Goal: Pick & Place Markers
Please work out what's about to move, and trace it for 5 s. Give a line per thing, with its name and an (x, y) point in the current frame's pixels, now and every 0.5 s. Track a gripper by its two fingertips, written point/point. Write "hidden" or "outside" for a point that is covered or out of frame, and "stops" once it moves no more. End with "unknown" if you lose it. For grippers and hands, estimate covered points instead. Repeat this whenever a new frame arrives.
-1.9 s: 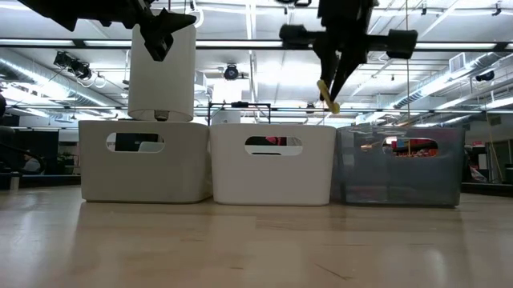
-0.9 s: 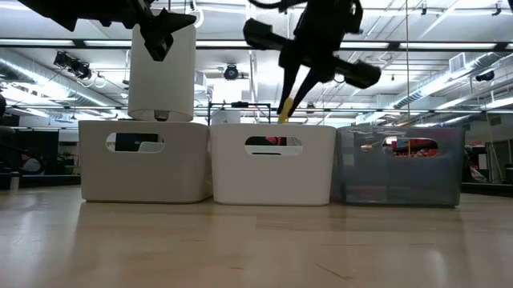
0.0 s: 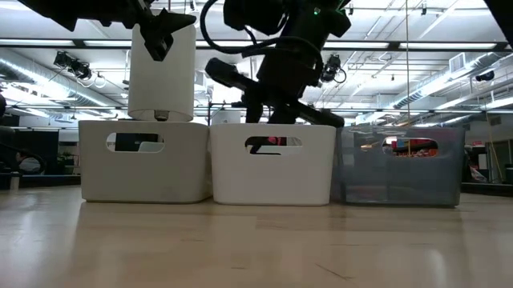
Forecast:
robot's right gripper: (249, 158)/(247, 157) (260, 163)/(242, 155) (257, 116)/(242, 107) (288, 97)/(284, 97) (340, 112)/(335, 113) (336, 120)/(334, 120) (335, 128)/(332, 127) (341, 131)/(339, 130) (353, 152)/(349, 152) (357, 172)/(353, 171) (359, 187)/(354, 186)

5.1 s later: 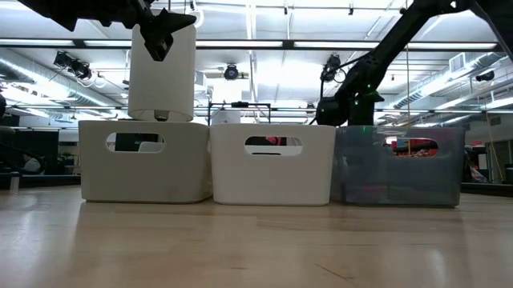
pink marker: hidden hidden hidden hidden (373, 115) (364, 112) (353, 109) (342, 108) (328, 110) (307, 120) (287, 110)
robot's right gripper: (359, 189)/(355, 188) (357, 191)/(357, 191) (359, 180)/(358, 180) (368, 150)/(368, 150) (369, 116)/(369, 116) (363, 114)/(363, 114) (354, 109)/(353, 109) (346, 107)/(345, 107) (331, 112)/(330, 112) (312, 122)/(310, 122) (291, 113)/(290, 112)

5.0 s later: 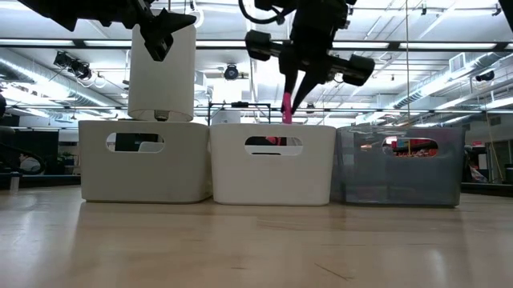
pink marker: (287, 110) (273, 90) (261, 92) (269, 111) hidden hidden hidden hidden hidden hidden hidden
robot's right gripper: (291, 113)/(290, 112) (278, 94)/(277, 93) (264, 93)/(262, 92) (274, 110)/(272, 109) (267, 145)/(265, 145) (265, 160)/(258, 157) (270, 161)/(254, 155) (265, 119)/(256, 117) (312, 102)/(309, 104) (347, 113)/(345, 115) (352, 136)/(349, 137)

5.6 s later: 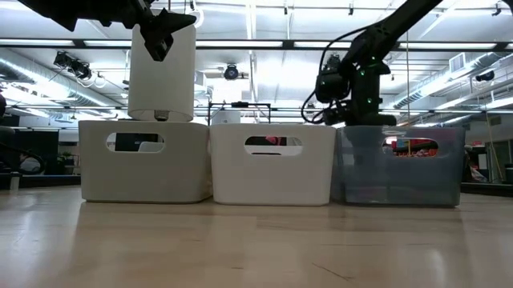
yellow marker: hidden hidden hidden hidden hidden hidden (354, 128) (351, 95) (346, 41) (324, 17) (299, 8)
translucent gray bin: (398, 166) (397, 160) (395, 153) (394, 146) (398, 148) (400, 166) stops
robot's left gripper: (195, 19)/outside (195, 19)/outside (195, 19)/outside (195, 19)/outside (195, 19)/outside (195, 19)/outside (195, 19)/outside (195, 19)/outside (195, 19)/outside (194, 19)/outside outside
robot's right gripper: (363, 167)/(359, 167) (368, 181)/(364, 181) (371, 190)/(367, 190) (372, 194)/(367, 193) (369, 194)/(369, 193) (354, 175)/(353, 175) (353, 143)/(352, 143) (349, 97)/(348, 97) (342, 38)/(341, 39) (317, 7)/(316, 8) outside

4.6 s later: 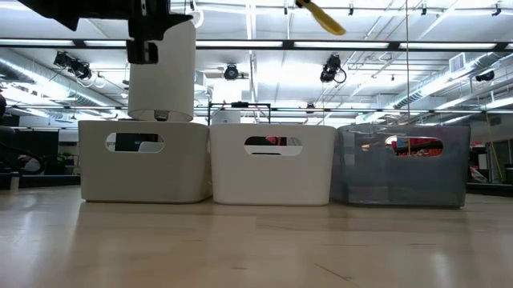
yellow marker: (319, 14) (294, 7) (275, 1) (277, 1) (278, 1) (271, 12) (241, 59) (249, 96) (258, 126) (266, 138) (269, 166)
robot's left gripper: (191, 16)/outside outside outside outside outside outside (223, 45)/(227, 42) (193, 82)/(198, 80) (259, 109)/(264, 107) (259, 122)/(264, 121) (268, 166)/(275, 164)
robot's right gripper: (305, 5)/(304, 5) outside outside outside outside outside outside outside outside outside outside

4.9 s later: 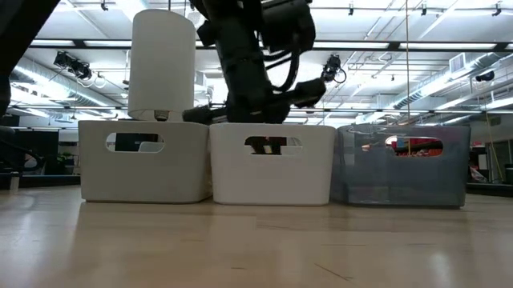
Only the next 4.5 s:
robot's left gripper: (268, 164)/(273, 162) (257, 168)/(279, 162) (261, 132)/(291, 115) (265, 63)/(270, 38) (242, 2)/outside outside outside outside outside outside
robot's right gripper: outside outside outside outside (323, 16)/(321, 23) (315, 30)/(316, 37) (308, 59)/(312, 70) (310, 83)/(314, 90) (312, 114)/(316, 118) (313, 155)/(318, 156)

